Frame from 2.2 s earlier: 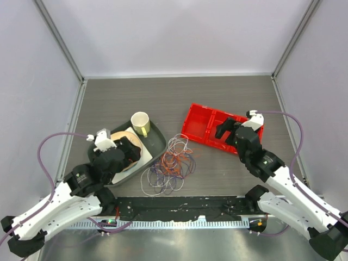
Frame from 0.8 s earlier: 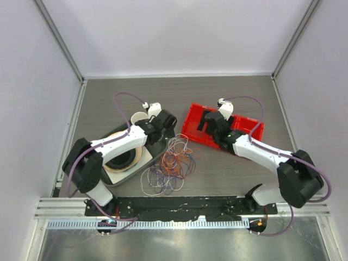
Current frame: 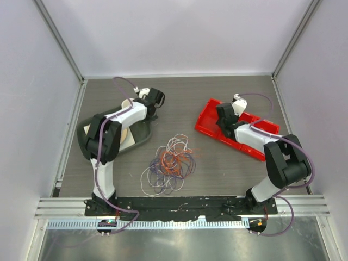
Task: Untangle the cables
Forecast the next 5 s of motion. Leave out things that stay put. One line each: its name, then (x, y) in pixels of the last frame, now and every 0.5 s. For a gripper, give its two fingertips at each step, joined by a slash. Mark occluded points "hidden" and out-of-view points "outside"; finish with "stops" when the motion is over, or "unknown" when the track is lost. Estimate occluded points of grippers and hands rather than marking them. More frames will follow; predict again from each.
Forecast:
dark green tray: (114, 132) (108, 116) (108, 104) stops
pale yellow mug: (130, 108) (122, 92) (123, 82) stops
tan plate with black centre: (108, 132) (100, 115) (101, 102) stops
white square sheet: (109, 135) (104, 118) (103, 105) stops
red three-compartment bin: (237, 129) (244, 117) (248, 102) stops
orange cable: (175, 162) (175, 162) (175, 162) (175, 162) (175, 162) (174, 161) (170, 146) (174, 135) (187, 132) (211, 97) (202, 99)
orange cable: (174, 162) (174, 162) (174, 162) (174, 162) (174, 162) (173, 161) (161, 149) (152, 144) (154, 148) stops
white cable: (167, 165) (167, 165) (167, 165) (167, 165) (167, 165) (166, 164) (160, 159) (153, 154) stops
purple cable: (170, 172) (170, 172) (170, 172) (170, 172) (170, 172) (170, 172) (164, 164) (156, 158) stops
robot's left gripper: (147, 120)/(148, 120) (137, 93)/(138, 92) (133, 87)/(147, 84) (150, 95)/(171, 94) (147, 163)/(164, 159) (163, 157)/(163, 157) (144, 132)/(144, 132) (123, 126)/(124, 126) (117, 145)/(136, 137) (148, 141)/(165, 142) (178, 121)/(191, 134)
robot's right gripper: (223, 120)/(228, 123) (232, 105)/(236, 107) (231, 87)/(243, 95) (192, 105)/(207, 104) (176, 153)/(189, 148) (180, 155)/(183, 154) (208, 120)/(208, 120) (247, 114)/(247, 114) (268, 77)/(268, 77) (287, 10)/(287, 10) (255, 21)/(255, 21)

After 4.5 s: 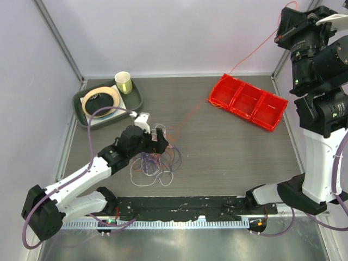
orange cable: (213, 95) (201, 100) (190, 103) (179, 101) (171, 99) (166, 98) (163, 96) (159, 94) (121, 89) (88, 84) (128, 90)
orange cable: (156, 151) (156, 149) (156, 146) (158, 144) (159, 141) (159, 141) (160, 140) (163, 139) (180, 135) (194, 132) (189, 132)
robot's left gripper: (151, 140)/(168, 143) (178, 120)/(191, 133) (180, 82)/(180, 82) (175, 57)/(175, 57) (175, 55)/(175, 55) (169, 52)/(169, 52) (166, 54)/(166, 54) (164, 53)/(164, 53) (125, 51)/(125, 51) (65, 51)/(66, 50) (123, 57)/(124, 57)
robot's right gripper: (285, 9)/(285, 9) (255, 21)/(255, 21) (230, 78)/(237, 77) (182, 135)/(189, 125) (166, 129)/(177, 119) (168, 139)/(177, 128) (173, 144)/(182, 130) (172, 133)/(173, 132) (216, 129)/(216, 129) (231, 135)/(231, 135) (213, 127)/(224, 127)

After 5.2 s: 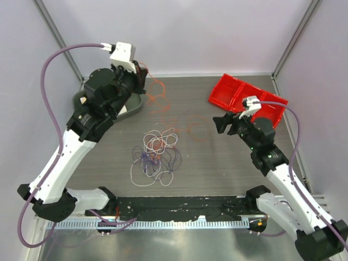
orange cable: (155, 95) (171, 107) (178, 109) (202, 86) (276, 54) (278, 76) (273, 92) (269, 107) (268, 110) stops
robot's left gripper: (147, 69)/(147, 69) (171, 88)/(171, 88) (180, 89)/(180, 89) (160, 104)/(179, 111) (155, 121)/(175, 124) (163, 127)/(181, 130) (163, 127)/(181, 130) (168, 132)/(184, 135) (169, 131)/(186, 134) (154, 131)/(172, 130) (133, 149)/(150, 143)
robot's right gripper: (214, 118)/(228, 115) (185, 117)/(193, 107) (166, 111)/(170, 106) (208, 79)/(208, 79) (275, 57)/(275, 57) (281, 77)/(281, 77) (279, 89)/(279, 89) (271, 101)/(271, 101) (272, 91)/(283, 100) (203, 101)/(216, 97) (183, 128)/(193, 122)

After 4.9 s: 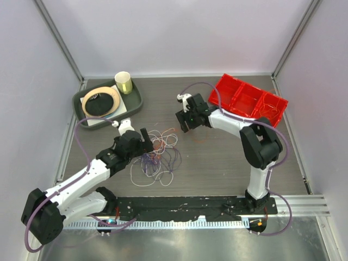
orange cable: (186, 132) (185, 128) (184, 124) (183, 120) (197, 92) (199, 86) (190, 94) (181, 90) (178, 82) (186, 103) (188, 98)
robot's left gripper: (134, 148)/(151, 143) (131, 150)/(149, 144) (131, 150)/(148, 143) (136, 149)/(153, 144) (148, 141)/(165, 142) (172, 126)/(184, 135) (177, 117)/(177, 117) (174, 61)/(174, 61) (176, 63)/(176, 63) (189, 84)/(189, 84) (189, 88)/(189, 88)
robot's right gripper: (183, 129)/(194, 123) (183, 124)/(193, 120) (187, 122)/(187, 122) (190, 97)/(190, 97) (212, 41)/(212, 41) (207, 42)/(207, 42) (218, 63)/(218, 63) (193, 117)/(205, 110) (192, 119)/(205, 104) (174, 109)/(185, 97) (174, 107)/(186, 98)

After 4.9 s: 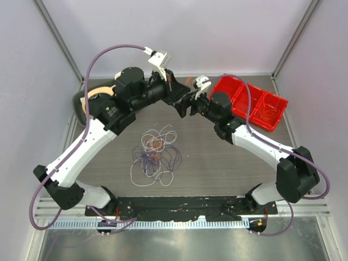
orange cable: (188, 97) (188, 101) (186, 101) (189, 102) (218, 101) (252, 97) (264, 95) (268, 103) (267, 107) stops
robot's left gripper: (190, 88)/(190, 89) (188, 86)/(188, 86) (187, 88)/(187, 88) (180, 91)/(180, 91) (152, 125)/(170, 126) (144, 139)/(163, 137) stops
robot's right gripper: (173, 104)/(186, 95) (176, 115)/(186, 102) (175, 112)/(187, 102) (180, 102)/(180, 102) (229, 87)/(229, 87) (263, 90)/(263, 90) (270, 83)/(270, 83) (277, 95)/(277, 95) (273, 107)/(275, 108) (274, 100)/(281, 103) (285, 95)/(294, 100)

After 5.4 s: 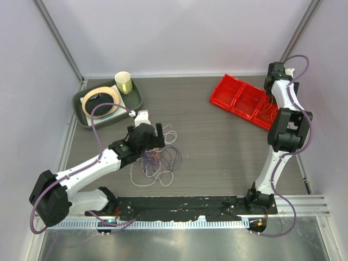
orange cable: (268, 107) (268, 109) (258, 100) (242, 90) (225, 105) (218, 109) (218, 111) (218, 110) (201, 107) (186, 107) (188, 133)
robot's left gripper: (144, 139)/(163, 137) (145, 139)/(164, 138) (162, 132)/(179, 133) (203, 112)/(216, 115) (210, 109)/(225, 115) (212, 105)/(224, 113) (200, 119)/(212, 131) (205, 119)/(217, 130) (198, 117)/(198, 117) (179, 107)/(179, 107) (186, 130)/(186, 130)
robot's right gripper: (282, 106)/(295, 107) (274, 110)/(292, 109) (272, 112)/(290, 111) (241, 93)/(256, 91) (223, 107)/(236, 104) (219, 109)/(231, 105) (217, 109)/(230, 106) (214, 105)/(226, 102) (220, 111)/(235, 110) (210, 128)/(223, 121) (196, 134)/(200, 117)

